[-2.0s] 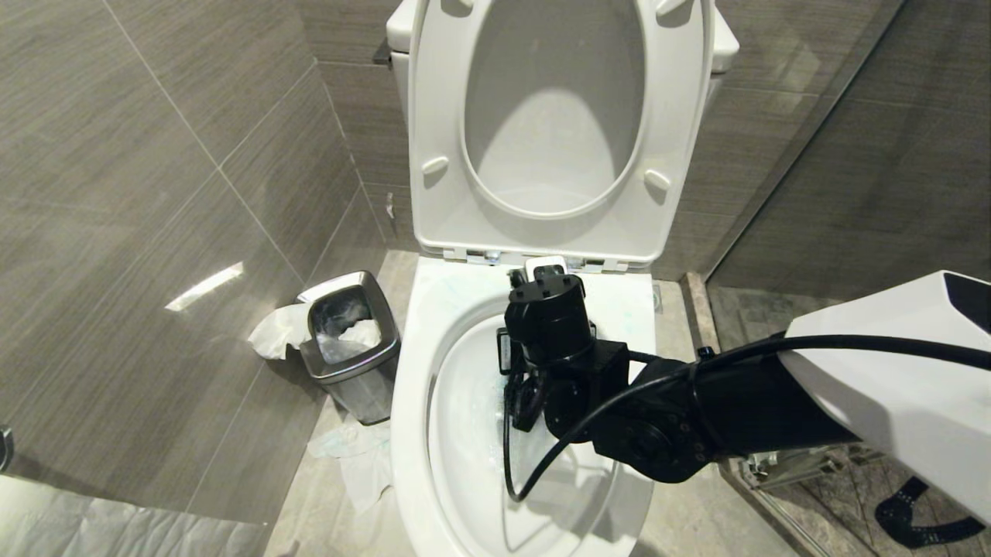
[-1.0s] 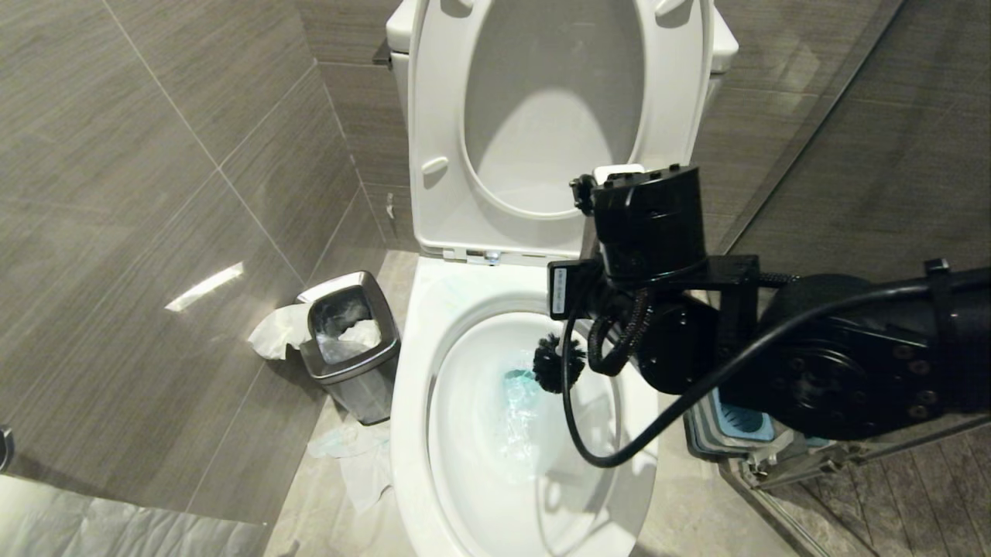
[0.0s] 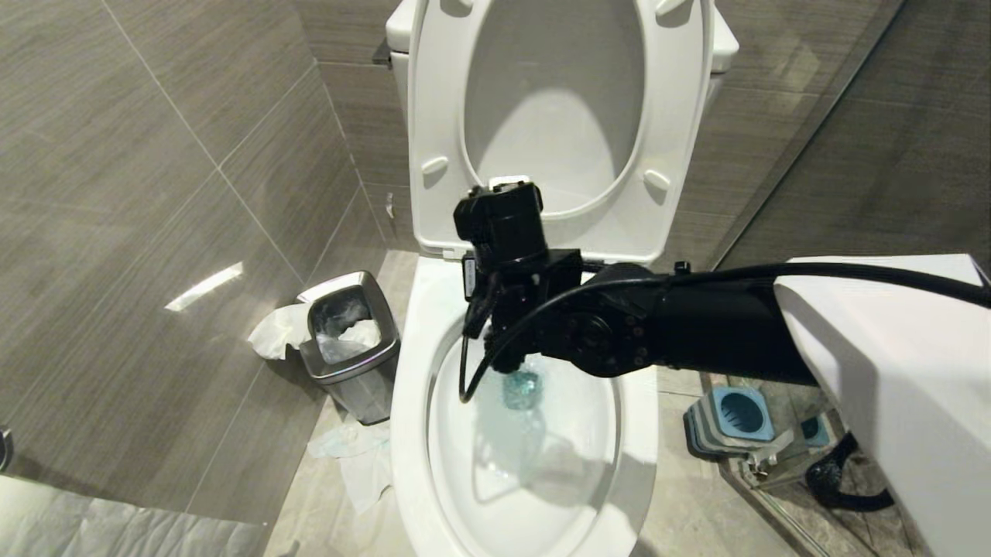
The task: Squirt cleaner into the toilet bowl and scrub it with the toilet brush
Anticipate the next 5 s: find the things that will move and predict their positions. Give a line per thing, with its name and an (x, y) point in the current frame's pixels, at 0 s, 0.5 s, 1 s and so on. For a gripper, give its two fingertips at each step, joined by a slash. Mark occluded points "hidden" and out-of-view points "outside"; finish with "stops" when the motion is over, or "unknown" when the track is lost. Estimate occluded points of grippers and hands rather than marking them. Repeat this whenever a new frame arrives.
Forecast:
white toilet brush with black bristles: (503, 291) (460, 337) (474, 401) (542, 417) (587, 368) (575, 332) (539, 306) (501, 306) (520, 347) (539, 388) (547, 374)
black robot gripper: (482, 221)/(508, 217) (424, 266)/(453, 259) (443, 331)/(476, 321) (531, 335)/(566, 326) (590, 277)/(621, 271) (571, 245)/(600, 240) (526, 225)/(552, 220) (477, 234)/(505, 228) (500, 269)/(531, 262) (523, 303)/(557, 295) (535, 286)/(567, 279)

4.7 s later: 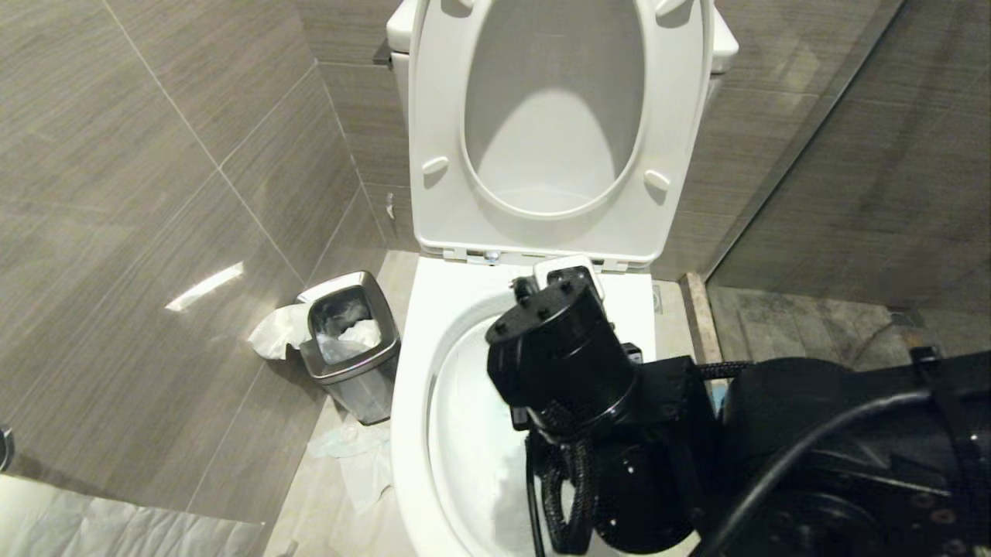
white toilet brush with black bristles: (545, 402) (548, 360) (551, 318) (522, 302) (473, 352) (512, 362) (582, 357) (567, 333) (520, 301) (471, 330) (487, 312)
black robot gripper: (531, 314)/(565, 306) (537, 272)/(569, 265) (543, 229)/(572, 224) (507, 222)/(535, 217) (445, 278)/(476, 269) (494, 283)/(525, 276) (583, 271)/(614, 266) (564, 249)/(594, 245) (505, 223)/(533, 220) (449, 252)/(478, 247) (459, 229)/(490, 224)

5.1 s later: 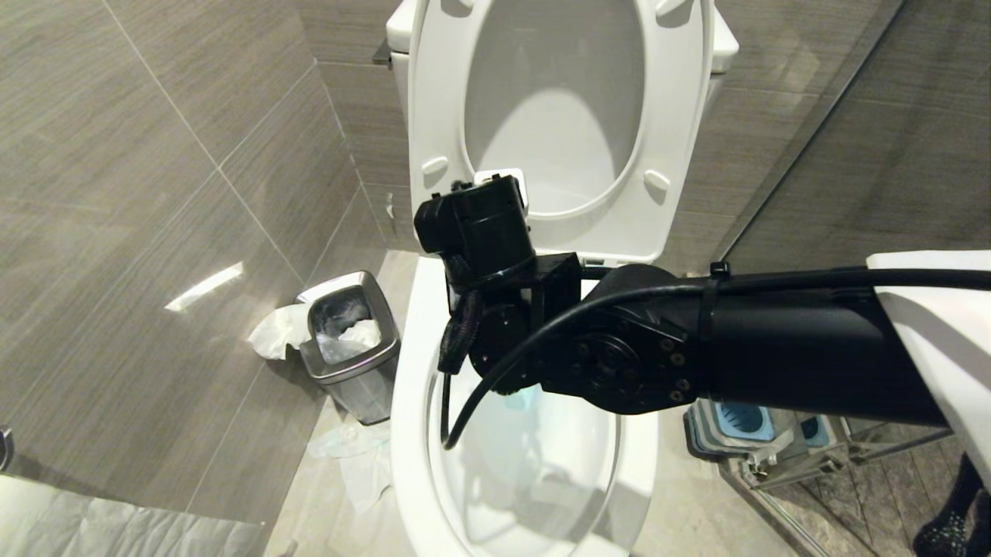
white toilet brush with black bristles: (495, 303) (506, 336) (508, 318) (527, 275) (514, 303) (503, 336) (518, 306) (525, 277) (505, 291) (494, 329) (477, 344)
black robot gripper: (466, 218)/(497, 213) (478, 263)/(505, 257) (481, 242)/(509, 236) (511, 170)/(542, 164) (487, 215)/(517, 208) (467, 264)/(495, 255) (492, 209)/(523, 201) (518, 145)/(553, 145) (499, 180)/(532, 185) (479, 244)/(508, 246) (457, 276)/(484, 275)

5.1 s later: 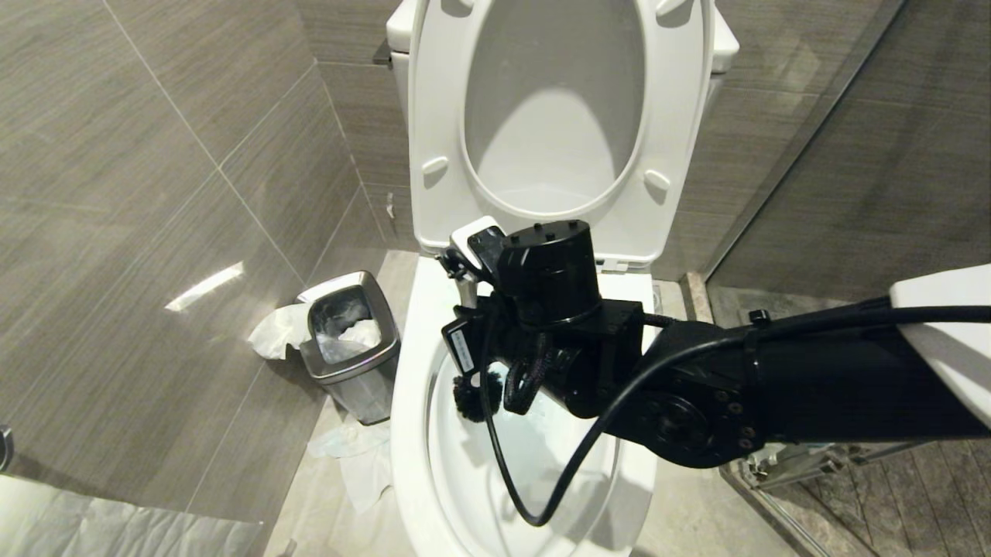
white toilet brush with black bristles: (474, 344) (486, 325) (526, 319) (537, 375) (535, 407) (498, 372) (486, 335) (539, 308) (568, 355) (522, 430) (504, 364)
black robot gripper: (454, 278)/(480, 277) (466, 265)/(491, 262) (513, 254)/(538, 252) (526, 313)/(555, 308) (524, 347)/(556, 341) (482, 313)/(510, 308) (466, 275)/(492, 271) (524, 244)/(549, 242) (559, 289)/(588, 289) (516, 370)/(549, 365) (493, 302)/(522, 299)

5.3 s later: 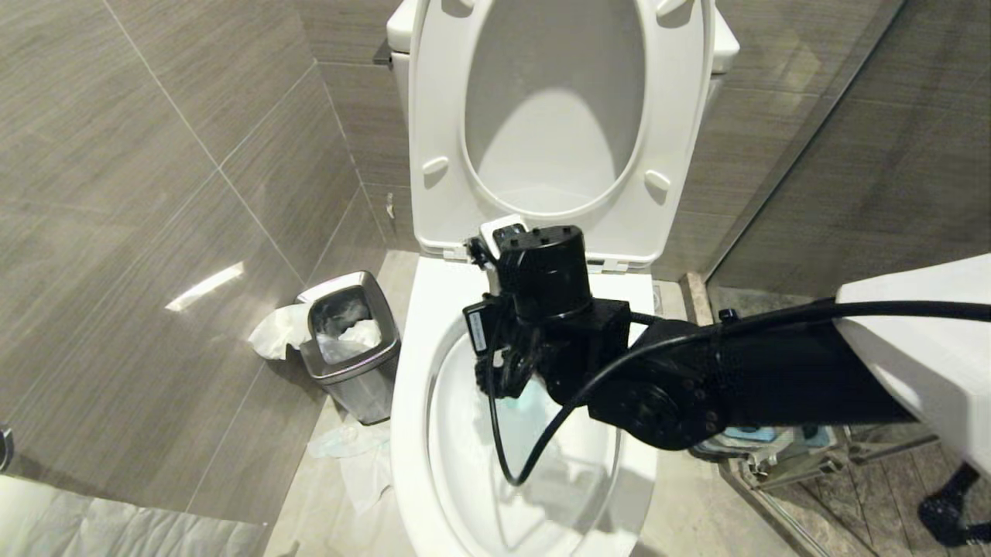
white toilet brush with black bristles: (494, 328) (522, 296) (523, 309) (535, 289) (548, 264) (547, 261) (526, 334) (544, 297) (577, 219) (595, 178) (586, 207)
black robot gripper: (482, 266)/(508, 263) (515, 228)/(541, 227) (513, 244)/(538, 241) (530, 213)/(557, 211) (550, 176)/(581, 175) (547, 173)/(578, 173) (513, 260)/(540, 256) (543, 198)/(574, 194) (597, 79)/(635, 78) (629, 0)/(670, 2) (617, 0)/(659, 6)

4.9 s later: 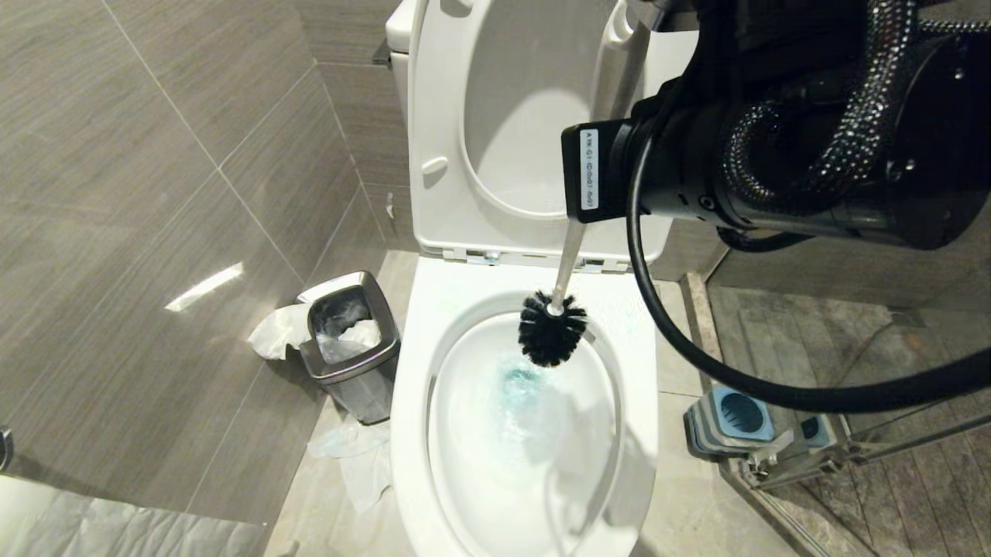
white toilet brush with black bristles: (584, 206) (598, 212) (596, 207) (592, 205) (612, 200) (659, 192) (724, 189) (779, 192) (828, 198) (853, 240) (869, 280)
black robot gripper: (616, 0)/(658, 6) (622, 0)/(664, 5) (621, 0)/(663, 3) (620, 0)/(661, 1) (643, 0)/(684, 0) (702, 0)/(743, 0) (786, 6)/(825, 9) (855, 21)/(890, 32) (917, 39)/(948, 57) (964, 94)/(989, 113) (982, 145)/(989, 166)

